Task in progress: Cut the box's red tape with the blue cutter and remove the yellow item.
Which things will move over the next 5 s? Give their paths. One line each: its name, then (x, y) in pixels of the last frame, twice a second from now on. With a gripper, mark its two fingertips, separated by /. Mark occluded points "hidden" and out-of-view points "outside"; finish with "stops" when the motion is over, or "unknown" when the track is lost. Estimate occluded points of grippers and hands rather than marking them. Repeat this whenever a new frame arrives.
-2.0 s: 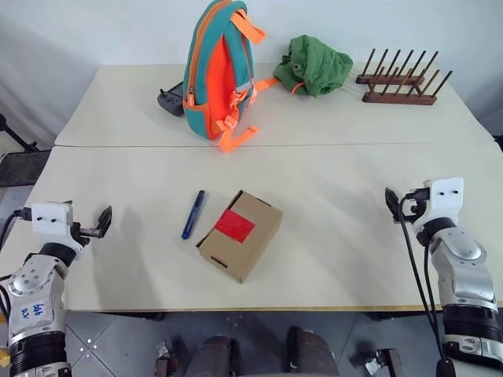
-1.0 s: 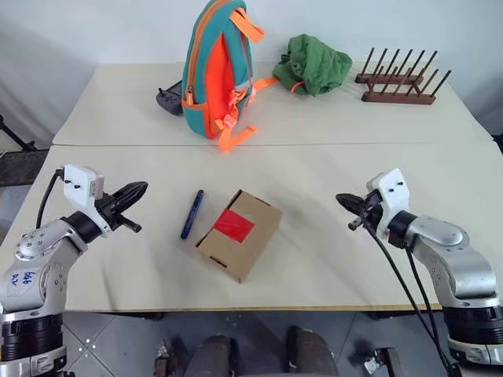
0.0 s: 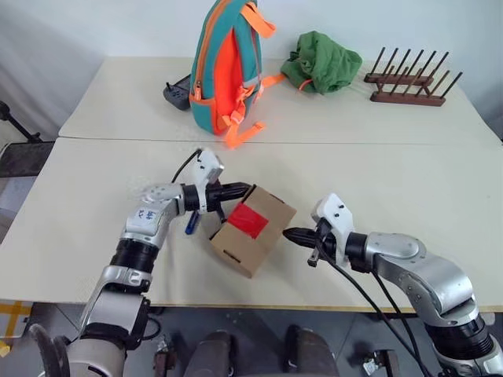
cardboard box with red tape: (252, 230) (261, 222) (269, 218) (275, 216) (281, 214) (293, 216) (302, 218) stops
left gripper: (251, 185)/(251, 188) (223, 170)/(225, 172) (213, 180)/(215, 183) (228, 189)/(229, 192) (243, 199)/(244, 202) (246, 194)/(248, 197) (242, 193)/(244, 197) (197, 190)/(211, 200) (97, 265)/(119, 277) (141, 210)/(171, 225) (165, 209)/(194, 220)
right gripper: (282, 233)/(284, 231) (310, 210)/(311, 207) (321, 199)/(323, 196) (320, 214)/(322, 211) (318, 229)/(320, 225) (344, 233)/(346, 229) (373, 234)/(376, 229) (370, 203)/(392, 185) (347, 187)/(372, 167) (330, 180)/(356, 160) (335, 196)/(354, 168)

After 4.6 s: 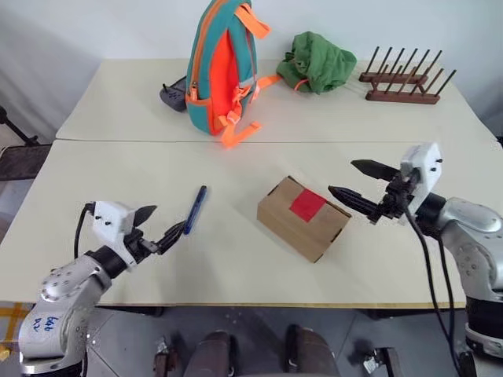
blue cutter: (195, 210) (196, 210) (197, 210) (199, 209) (201, 208) (204, 210) (212, 222) (220, 241) (220, 241) (218, 240) (215, 242)
left gripper: (157, 206)/(187, 221) (166, 209)/(196, 220) (176, 213)/(205, 220) (186, 215)/(213, 219) (195, 215)/(207, 218) (200, 218)/(203, 220) (200, 225)/(204, 230) (199, 232)/(204, 243) (207, 225)/(220, 250) (208, 231)/(216, 247) (207, 243)/(211, 249)
right gripper: (328, 187)/(351, 162) (337, 198)/(355, 170) (346, 210)/(360, 178) (353, 219)/(363, 184) (352, 219)/(362, 185) (347, 216)/(358, 181) (334, 217)/(346, 181) (319, 219)/(331, 185) stops

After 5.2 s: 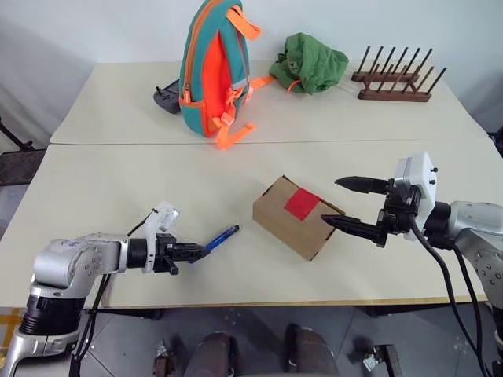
blue cutter: (214, 244) (213, 242) (212, 240) (211, 239) (211, 236) (211, 232) (203, 225) (205, 230) (207, 233) stops
left gripper: (206, 247)/(210, 252) (201, 238)/(210, 250) (196, 228)/(211, 248) (193, 221)/(211, 247) (198, 227)/(209, 243) (204, 232)/(207, 239) (197, 221)/(197, 228) (204, 227)/(202, 239) (203, 224)/(209, 240) (192, 212)/(212, 227) (178, 209)/(207, 224)

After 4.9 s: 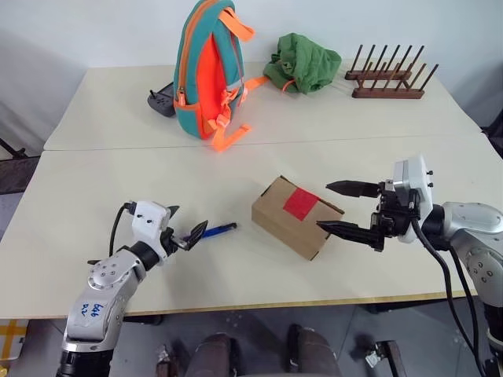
cardboard box with red tape: (298, 218) (294, 218) (293, 219) (294, 219) (290, 219) (285, 219) (281, 219) (275, 220) (278, 223) (282, 224) (276, 221)
blue cutter: (207, 233) (205, 234) (205, 235) (205, 234) (202, 235) (199, 238) (197, 242) (193, 246) (195, 253) (197, 258) (189, 250)
left gripper: (179, 206)/(208, 220) (175, 223)/(203, 240) (174, 222)/(200, 236) (176, 208)/(201, 219) (177, 214)/(200, 232) (179, 219)/(199, 244) (187, 230)/(197, 247) (188, 244)/(192, 250) (191, 253)/(195, 258) (194, 258)/(199, 265) (176, 243)/(189, 259)

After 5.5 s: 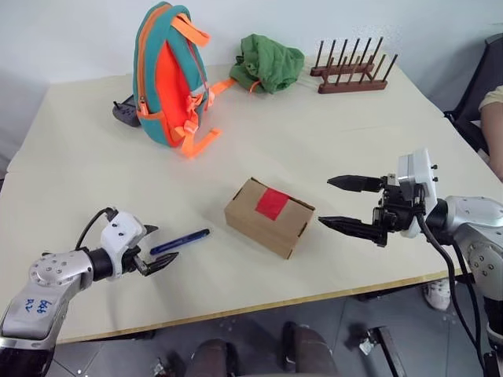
cardboard box with red tape: (269, 218) (272, 217) (271, 217) (267, 216) (262, 215) (262, 215) (263, 215) (262, 215) (256, 213) stops
blue cutter: (180, 242) (181, 241) (180, 241) (178, 243) (178, 251) (182, 256) (196, 273) (201, 274) (206, 277) (203, 278) (197, 279)
left gripper: (158, 228)/(179, 252) (161, 223)/(181, 254) (172, 222)/(183, 257) (177, 228)/(184, 255) (179, 247)/(181, 254) (183, 251)/(184, 259) (198, 267)/(199, 275) (204, 269)/(205, 277) (209, 272)/(210, 281) (205, 274)/(206, 282) (198, 273)/(199, 283)
right gripper: (317, 218)/(327, 181) (317, 222)/(324, 183) (321, 239)/(324, 196) (321, 238)/(327, 195) (321, 236)/(327, 193) (312, 236)/(316, 198) (269, 255)/(268, 237) (242, 264)/(241, 261) (233, 264)/(232, 260) (226, 279)/(224, 273) (225, 282)/(223, 273)

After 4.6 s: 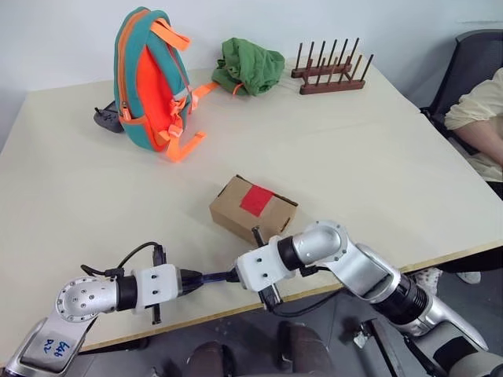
cardboard box with red tape: (253, 212) (252, 212) (253, 212) (252, 211) (252, 211) (251, 210) (251, 210) (251, 210) (258, 210) (269, 210) (280, 210)
blue cutter: (201, 279) (196, 279) (196, 279) (196, 278) (196, 278) (195, 275) (191, 265) (188, 255) (185, 248) (182, 239) (179, 230)
left gripper: (203, 274)/(204, 283) (197, 273)/(198, 283) (197, 273)/(198, 283) (198, 273)/(199, 282) (198, 273)/(199, 281) (198, 271)/(199, 278) (195, 260)/(195, 268) (191, 250)/(192, 257) (188, 243)/(189, 250) (184, 235)/(185, 241) (181, 226)/(182, 233)
right gripper: (227, 281)/(226, 273) (224, 283)/(222, 273) (221, 280)/(220, 273) (214, 280)/(212, 273) (206, 279)/(204, 273) (206, 273)/(205, 264) (224, 241)/(231, 223) (242, 210)/(258, 183) (257, 198)/(275, 169) (275, 192)/(294, 162) (293, 185)/(314, 155)

